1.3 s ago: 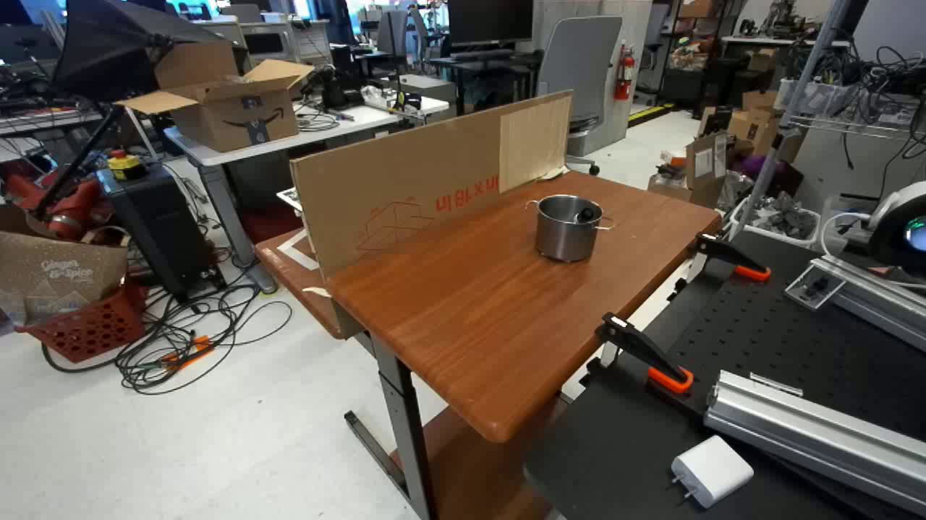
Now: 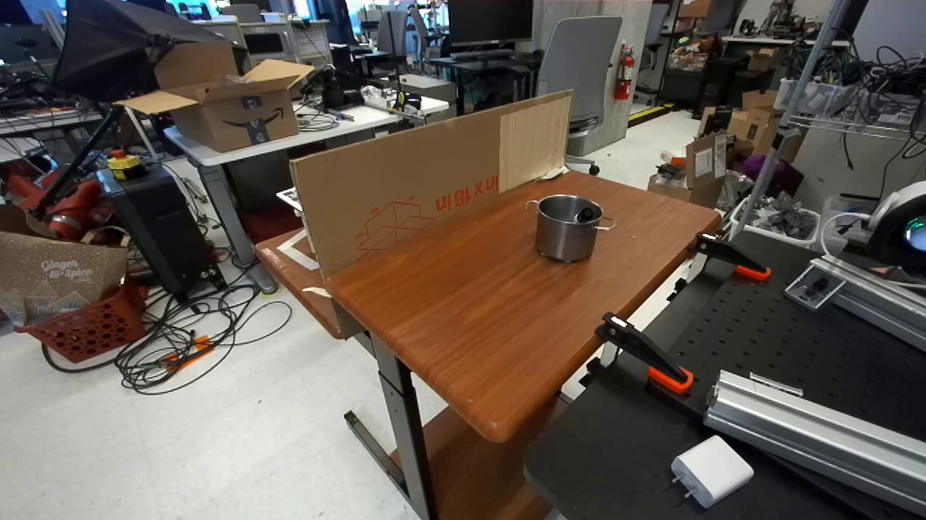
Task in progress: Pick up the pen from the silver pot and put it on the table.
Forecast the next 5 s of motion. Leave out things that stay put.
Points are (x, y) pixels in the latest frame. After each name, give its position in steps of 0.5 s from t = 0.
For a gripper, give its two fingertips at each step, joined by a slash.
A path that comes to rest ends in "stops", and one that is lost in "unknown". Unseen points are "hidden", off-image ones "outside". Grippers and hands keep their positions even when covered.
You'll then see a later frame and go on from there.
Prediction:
dark pen: (574, 230) (574, 230) (574, 230) (574, 230) (574, 230) (567, 230) (567, 201) (573, 170) (580, 154) (585, 140) (570, 162)
gripper: (716, 27)/outside (634, 100)/(559, 78) (616, 166)/(546, 154) (615, 201)/(550, 196) (593, 217)/(549, 215) (572, 218)/(559, 217) (571, 205)/(558, 204) (595, 132)/(580, 131) (615, 99)/(602, 98) (598, 133)/(587, 132) (572, 186)/(562, 185)

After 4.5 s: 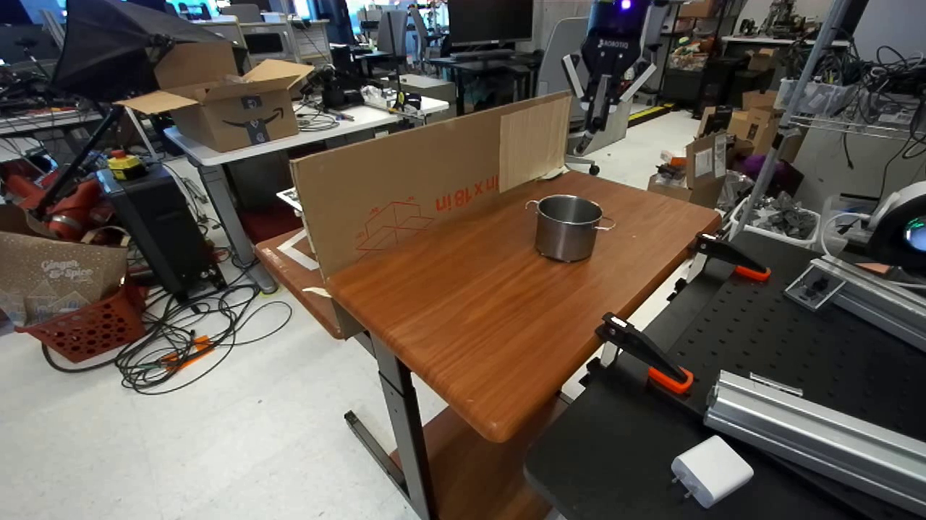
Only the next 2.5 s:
dark pen: (586, 139) (571, 160) (556, 182) (550, 191) stops
gripper: (599, 129)/(588, 128) (574, 184)/(564, 183) (557, 202)/(548, 201) (563, 205)/(535, 203) (570, 197)/(525, 193) (575, 176)/(528, 170)

